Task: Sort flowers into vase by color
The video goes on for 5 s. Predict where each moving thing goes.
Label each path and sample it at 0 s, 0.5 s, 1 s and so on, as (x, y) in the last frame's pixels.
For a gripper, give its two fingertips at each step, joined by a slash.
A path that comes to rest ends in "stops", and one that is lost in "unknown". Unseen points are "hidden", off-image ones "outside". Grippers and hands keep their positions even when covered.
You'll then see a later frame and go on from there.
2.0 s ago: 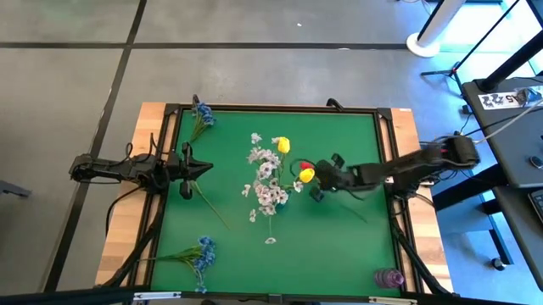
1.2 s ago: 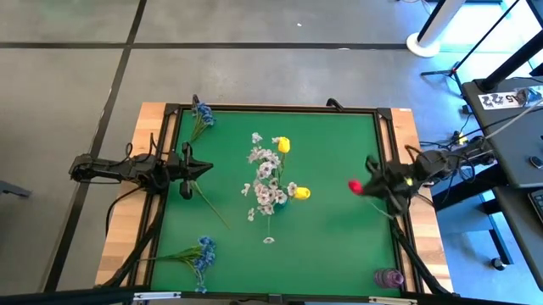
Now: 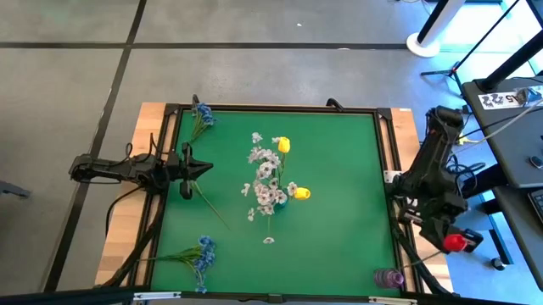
red tulip: (435, 252) (441, 257) (434, 269) (422, 265) (410, 262) (398, 258) (393, 266) stops
robot's left gripper: (213, 166)/(213, 166) (213, 166)/(213, 166) (213, 166)/(213, 166) (213, 166)/(213, 166) (210, 162)/(210, 163) (203, 172)/(202, 173) (230, 179)/(230, 179) (209, 173)/(209, 173) (195, 177)/(201, 177) (191, 181)/(197, 180) (189, 184)/(196, 181)
robot's right gripper: (447, 253)/(446, 252) (453, 255)/(452, 255) (443, 273)/(442, 272) (422, 272)/(411, 266) (416, 269)/(395, 256) (422, 265)/(401, 255) (404, 231)/(388, 218) (392, 216)/(380, 199) (390, 216)/(378, 199) (392, 220)/(379, 204) (393, 223)/(380, 208)

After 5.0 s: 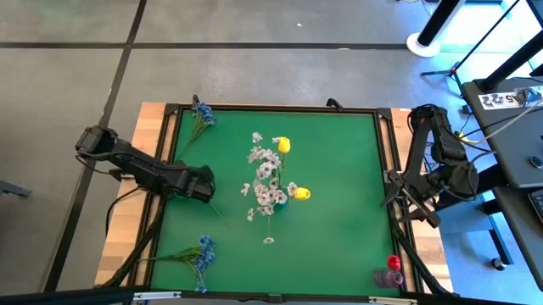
red tulip with leaves: (202, 194) (206, 178) (211, 157) (240, 115) (268, 116) (285, 118) (285, 125) (287, 130) (319, 129) (361, 166) (398, 230)
robot's left gripper: (189, 184)/(196, 181) (197, 174)/(201, 172) (214, 150)/(214, 150) (243, 111)/(243, 111) (281, 115)/(281, 115) (290, 113)/(290, 113) (291, 117)/(291, 118) (291, 125)/(291, 125) (262, 120)/(263, 127) (229, 127)/(229, 137) (234, 142)/(233, 151)
robot's right gripper: (393, 223)/(380, 208) (391, 230)/(379, 214) (394, 231)/(380, 215) (382, 180)/(377, 161) (357, 174)/(359, 156) (329, 141)/(334, 123) (295, 124)/(299, 108) (286, 117)/(287, 112) (306, 118)/(306, 118) (374, 179)/(374, 178) (410, 265)/(409, 265)

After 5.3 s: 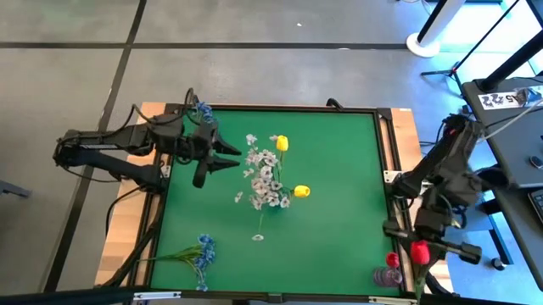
red tulip with leaves: (420, 269) (427, 259) (421, 247) (423, 246) (425, 245) (423, 251) (416, 260) (405, 267) (400, 270) stops
robot's left gripper: (241, 154)/(240, 164) (249, 160)/(248, 169) (249, 163)/(247, 172) (248, 171)/(246, 180) (246, 169)/(246, 178) (244, 167)/(246, 175) (231, 163)/(236, 169) (224, 154)/(230, 159) (206, 137)/(213, 140) (193, 131)/(201, 134) (194, 130)/(203, 133)
robot's right gripper: (418, 280)/(416, 279) (430, 260)/(429, 259) (423, 248)/(423, 247) (427, 248)/(427, 247) (428, 247)/(428, 247) (427, 253)/(426, 253) (418, 264)/(415, 262) (424, 268)/(411, 257) (421, 257)/(409, 245) (417, 255)/(404, 243) (412, 253)/(401, 241)

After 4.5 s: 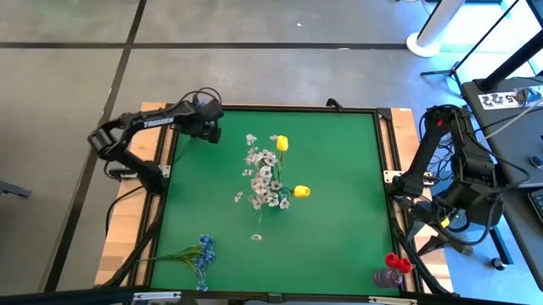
blue flower bunch: (199, 125) (199, 125) (204, 117) (233, 82) (253, 99) (298, 128) (314, 143) (329, 143) (381, 154) (448, 193) (456, 237)
robot's left gripper: (193, 131)/(201, 134) (194, 130)/(203, 133) (206, 122)/(207, 123) (240, 89)/(240, 90) (262, 111)/(262, 112) (308, 142)/(308, 143) (320, 151)/(320, 153) (319, 153)/(319, 160) (286, 176)/(284, 190) (282, 170)/(282, 183) (282, 168)/(282, 181)
robot's right gripper: (417, 255)/(404, 243) (412, 253)/(401, 241) (409, 247)/(396, 234) (369, 185)/(369, 169) (326, 163)/(328, 146) (321, 158)/(322, 138) (319, 155)/(320, 139) (318, 146)/(318, 145) (374, 155)/(374, 154) (432, 202)/(431, 201) (448, 248)/(447, 247)

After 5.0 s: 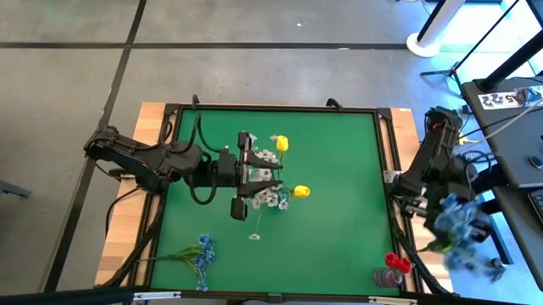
blue flower bunch: (456, 237) (447, 250) (438, 262) (428, 271) (418, 280) (409, 283) (400, 281) stops
robot's left gripper: (282, 168)/(282, 181) (282, 164)/(282, 176) (282, 163)/(282, 175) (282, 160)/(283, 172) (282, 160)/(283, 172) (282, 161)/(283, 173) (282, 166)/(283, 178) (273, 210)/(273, 219) (212, 239)/(213, 244) (168, 253)/(170, 256) (173, 255)/(173, 259)
robot's right gripper: (448, 248)/(447, 247) (440, 280)/(439, 280) (436, 267)/(436, 266) (430, 280)/(430, 280) (420, 290)/(413, 287) (415, 289)/(398, 280) (433, 284)/(417, 275) (416, 252)/(402, 239) (392, 198)/(386, 181) (387, 185)/(385, 167) (385, 184)/(383, 167)

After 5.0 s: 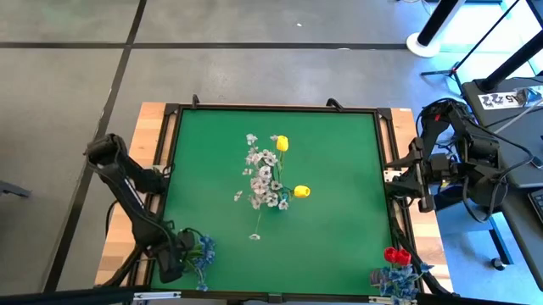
blue flower bunch: (190, 258) (190, 258) (209, 241) (270, 245) (305, 241) (309, 226) (318, 216) (338, 201) (377, 173) (385, 183) (399, 226)
robot's left gripper: (173, 255)/(173, 259) (178, 254)/(178, 258) (196, 244)/(196, 245) (264, 255)/(264, 255) (307, 245)/(307, 246) (317, 228)/(317, 229) (317, 221)/(317, 223) (286, 231)/(284, 242) (278, 240)/(276, 251) (284, 219)/(284, 230) (285, 218)/(285, 228)
robot's right gripper: (385, 184)/(383, 167) (385, 188)/(382, 172) (385, 189)/(382, 173) (383, 191)/(382, 174) (360, 215)/(359, 197) (319, 237)/(317, 219) (308, 222)/(307, 213) (326, 199)/(326, 198) (371, 172)/(371, 171) (363, 192)/(363, 191) (389, 240)/(389, 239)

